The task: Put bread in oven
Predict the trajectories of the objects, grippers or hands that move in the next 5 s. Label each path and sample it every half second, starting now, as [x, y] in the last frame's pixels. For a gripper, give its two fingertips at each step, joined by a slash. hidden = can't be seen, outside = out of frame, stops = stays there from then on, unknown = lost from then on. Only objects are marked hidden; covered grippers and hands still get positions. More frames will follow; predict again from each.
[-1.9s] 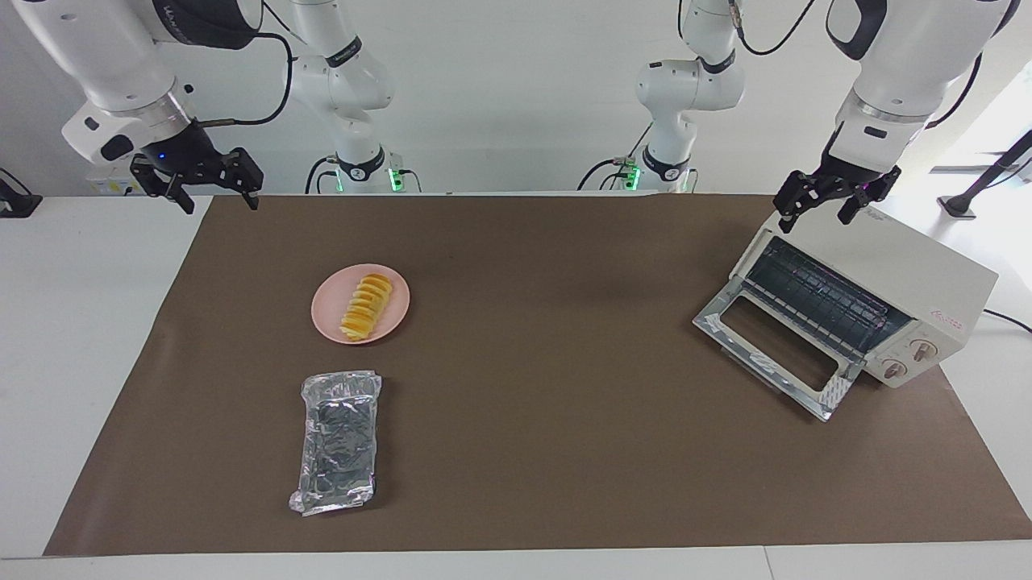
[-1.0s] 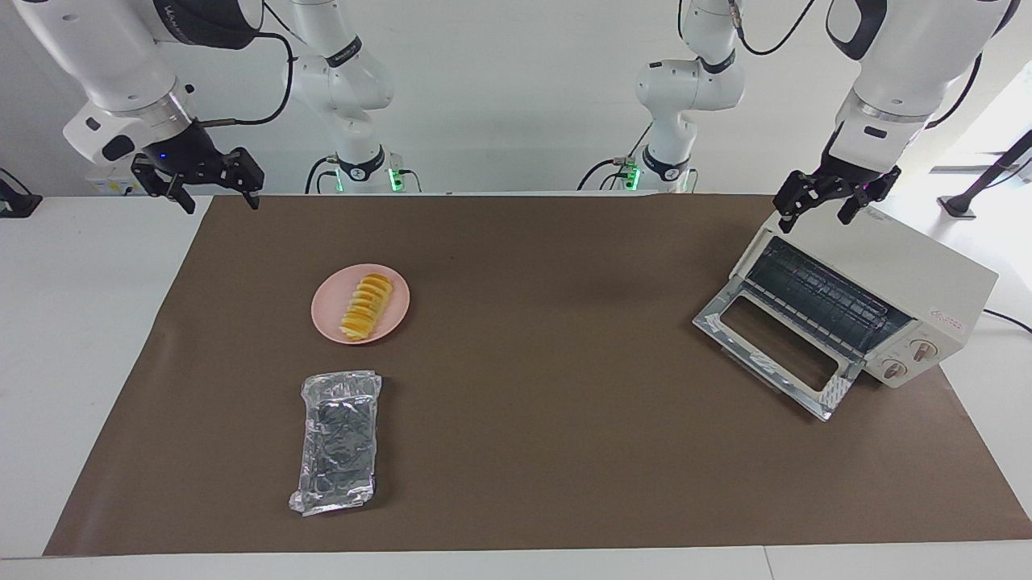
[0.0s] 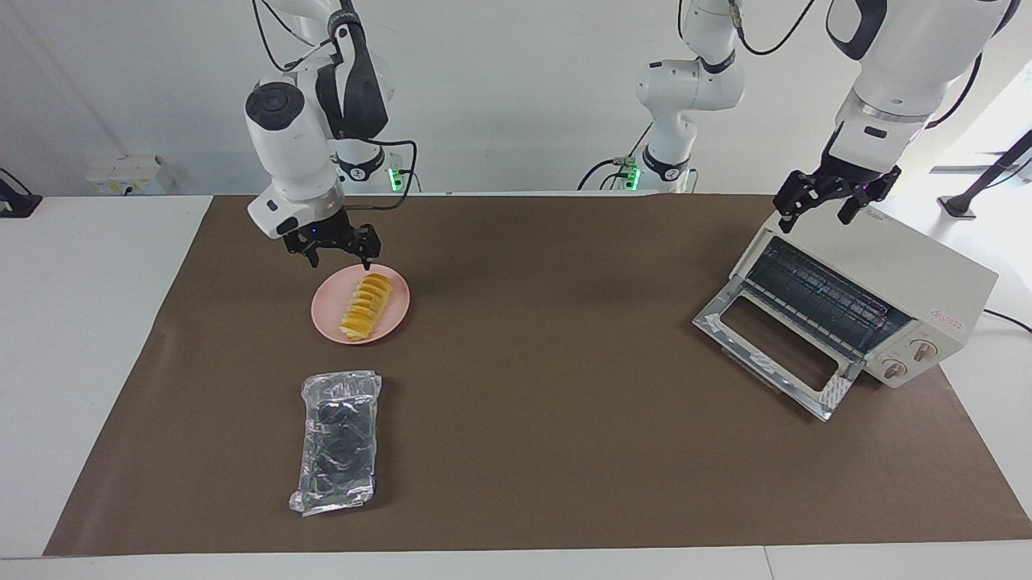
yellow bread loaf: [366, 306] [366, 306] [366, 306] [366, 306] [368, 308] [369, 308] [367, 306] [341, 313] [326, 348] [325, 397] [336, 425]
robot's right gripper: [317, 264]/[365, 267] [338, 300]/[381, 306] [350, 302]/[391, 308] [349, 303]/[389, 310] [354, 308]/[385, 313] [366, 312]/[374, 313] [364, 307]/[370, 308] [336, 314]/[343, 314] [316, 350]/[323, 350] [319, 410]/[326, 409] [332, 429]/[339, 427]

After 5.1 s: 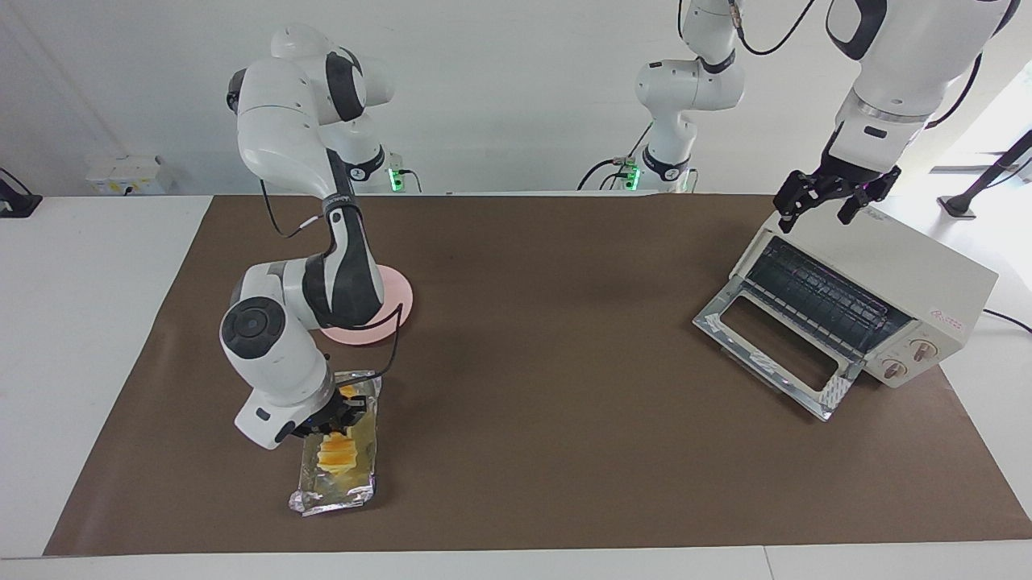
yellow bread loaf: [340, 430] [343, 442] [338, 443] [337, 443] [337, 443] [336, 443] [352, 430] [399, 396] [511, 348] [566, 333] [567, 329]
aluminium foil tray: [339, 441] [340, 441] [337, 443] [337, 443] [336, 443] [334, 442] [352, 428] [401, 392] [517, 343] [574, 326] [575, 322]
robot's left gripper: [788, 229]/[844, 220] [788, 229]/[844, 220] [788, 229]/[844, 220] [788, 229]/[844, 220] [788, 229]/[844, 220] [788, 229]/[844, 220] [788, 229]/[844, 220] [788, 229]/[844, 220] [788, 229]/[844, 220] [765, 230]/[821, 223] [706, 236]/[762, 233]
robot's right gripper: [333, 433]/[340, 431] [339, 439]/[357, 435] [292, 437]/[346, 427] [260, 444]/[311, 435] [279, 448]/[310, 442] [304, 445]/[305, 445] [323, 425]/[324, 425] [421, 370]/[422, 369] [510, 338]/[511, 338] [544, 326]/[545, 326] [535, 322]/[552, 320]

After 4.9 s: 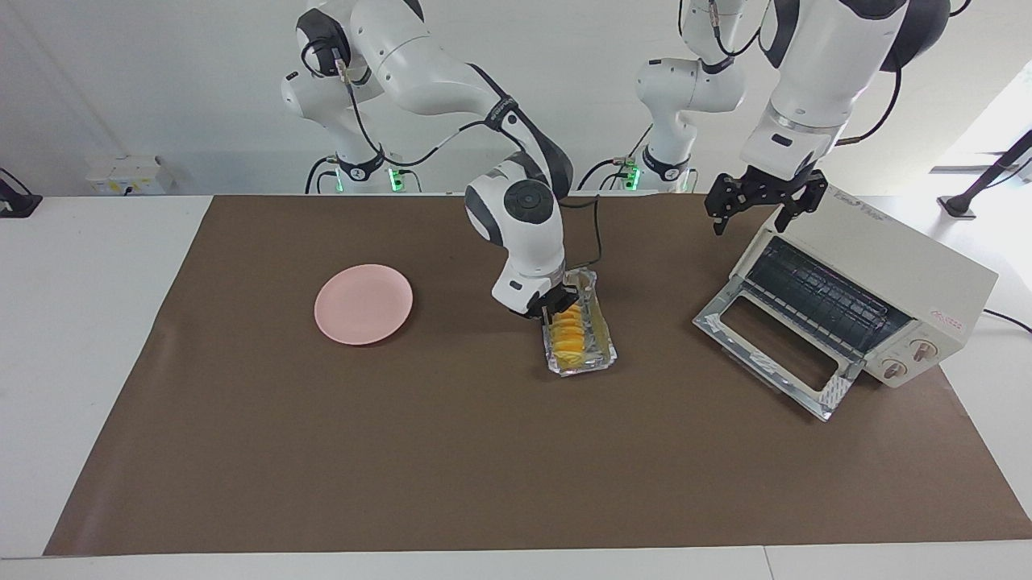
yellow bread loaf: [568, 329] [566, 330] [566, 330] [566, 330] [566, 330] [565, 330] [563, 330] [675, 335] [768, 319] [797, 307] [814, 296]
aluminium foil tray: [576, 322] [574, 322] [574, 322] [574, 322] [574, 322] [573, 322] [571, 322] [679, 329] [774, 315] [803, 307] [817, 296]
robot's left gripper: [720, 232]/[777, 229] [678, 251]/[731, 250] [578, 293]/[624, 286] [529, 325]/[569, 317] [533, 339]/[563, 334] [531, 332]/[547, 330] [555, 331]/[555, 331] [666, 343]/[667, 343] [756, 333]/[757, 333] [782, 324]/[783, 324] [799, 311]/[799, 310]
robot's right gripper: [541, 323]/[548, 322] [506, 323]/[547, 320] [412, 339]/[461, 340] [285, 338]/[338, 334] [235, 293]/[291, 288] [216, 244]/[275, 243] [218, 239]/[277, 239] [218, 239]/[277, 239] [218, 239]/[277, 239] [217, 236]/[275, 237] [196, 217]/[256, 219]

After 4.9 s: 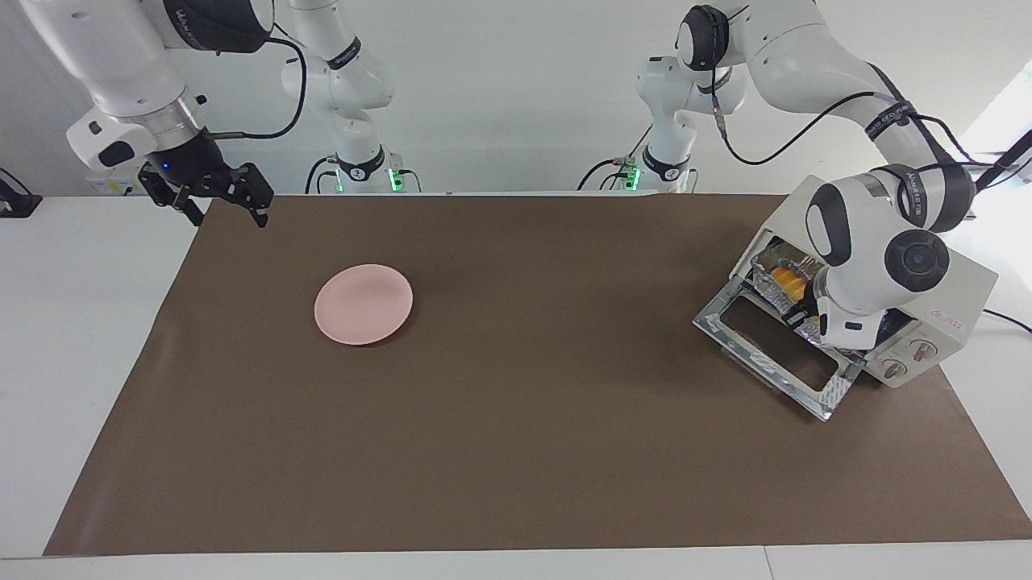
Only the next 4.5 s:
robot's left gripper: [798, 312]/[799, 312] [810, 303]/[811, 302] [812, 309]/[822, 299] [788, 331]/[825, 301] [807, 313]/[851, 292] [859, 259]/[906, 245] [803, 228]/[855, 222] [758, 223]/[810, 221] [744, 217]/[799, 216] [745, 217]/[799, 216]
robot's right gripper: [200, 221]/[260, 222] [189, 165]/[250, 168] [192, 188]/[250, 191] stops

